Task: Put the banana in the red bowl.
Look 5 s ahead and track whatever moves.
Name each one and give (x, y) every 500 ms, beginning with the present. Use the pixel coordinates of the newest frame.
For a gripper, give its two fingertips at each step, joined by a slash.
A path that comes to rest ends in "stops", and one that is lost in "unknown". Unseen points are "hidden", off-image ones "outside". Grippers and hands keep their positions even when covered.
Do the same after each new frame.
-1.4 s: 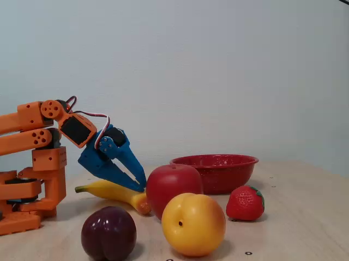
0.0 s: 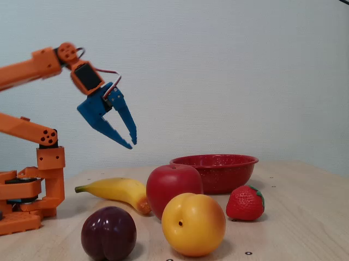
yellow banana: (118, 192) (118, 192) (119, 191) (119, 191) (117, 192) (119, 192) (113, 186) (132, 143) (161, 114) (185, 134) (215, 150)
blue gripper: (131, 148)/(135, 144) (103, 158)/(125, 157) (97, 170)/(127, 171) (103, 183)/(136, 181) (108, 194)/(142, 186) (113, 198)/(144, 188) (107, 192)/(137, 186) (129, 151)/(155, 139) (160, 124)/(182, 107) (183, 143)/(203, 127) (200, 152)/(224, 135)

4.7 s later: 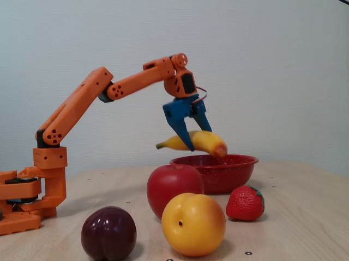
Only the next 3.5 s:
yellow banana: (195, 142) (228, 156) (226, 156) (222, 158) stops
blue gripper: (193, 151)/(212, 135) (205, 152)/(231, 135) (207, 123)/(213, 118) (183, 105)/(187, 101) (147, 131)/(151, 127) (140, 175)/(143, 170) (139, 193)/(142, 188) (141, 194)/(144, 189)

